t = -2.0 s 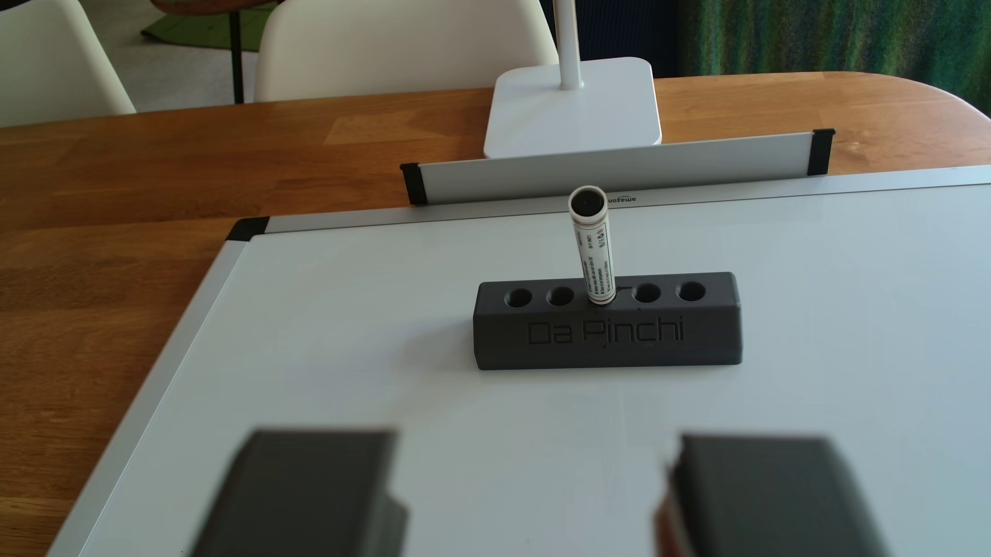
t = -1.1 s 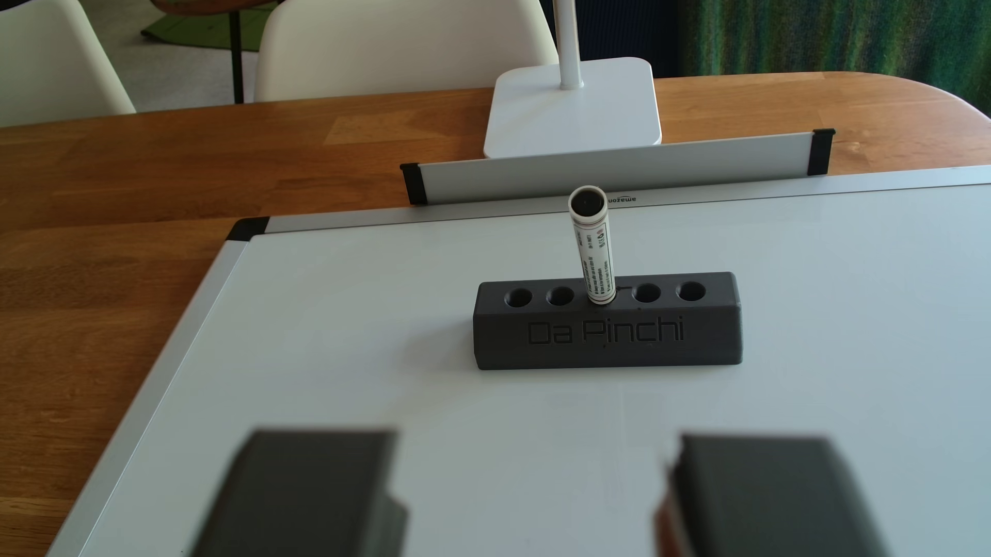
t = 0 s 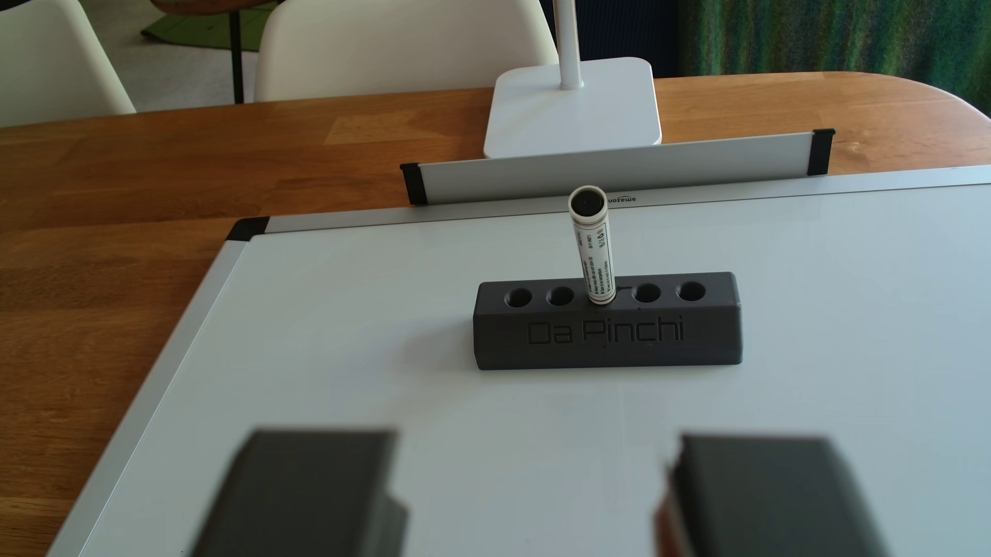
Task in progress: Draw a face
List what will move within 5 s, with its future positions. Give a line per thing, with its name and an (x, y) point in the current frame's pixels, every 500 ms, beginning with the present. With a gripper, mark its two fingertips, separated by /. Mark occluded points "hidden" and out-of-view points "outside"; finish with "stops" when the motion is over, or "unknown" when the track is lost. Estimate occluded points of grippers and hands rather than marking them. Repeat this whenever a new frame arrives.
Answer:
white whiteboard marker: (595, 251) (598, 251) (613, 378) (609, 449) (592, 512) (533, 505) (475, 498) (493, 479) (546, 450) (537, 415) (532, 401)

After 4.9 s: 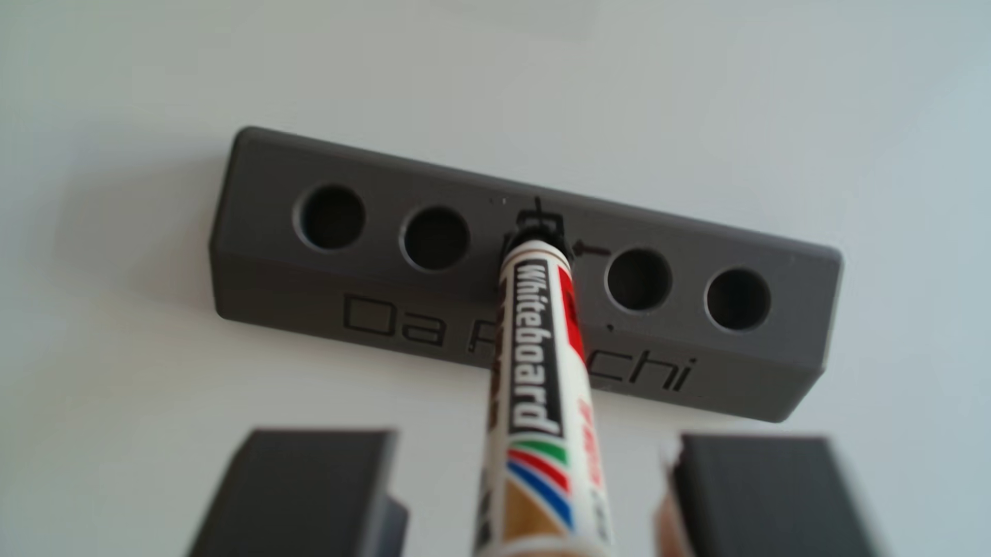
white whiteboard marker: (540, 402) (506, 394) (512, 369) (520, 350) (520, 350) (519, 350) (542, 352) (539, 355) stops
dark gray two-finger gripper: (356, 435)/(720, 439) (356, 435)/(720, 439) (356, 435)/(720, 439) (356, 435)/(720, 439) (356, 435)/(720, 439) (356, 435)/(720, 439) (371, 435)/(704, 438) (402, 436)/(678, 437) (416, 436)/(662, 436) stops

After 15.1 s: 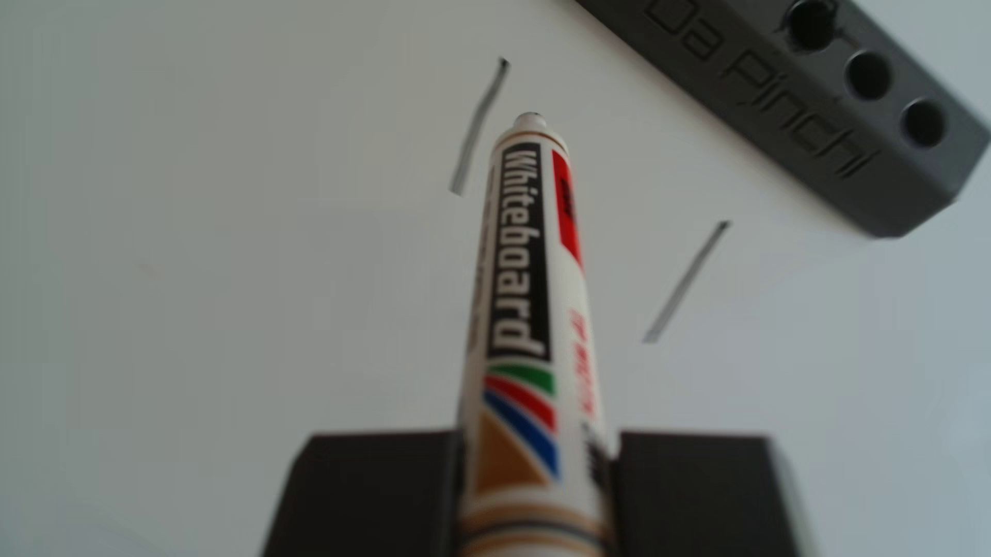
white whiteboard marker: (531, 340) (531, 340) (531, 340) (531, 340) (530, 336) (530, 331) (530, 323) (531, 320) (533, 314) (533, 331) (530, 334)

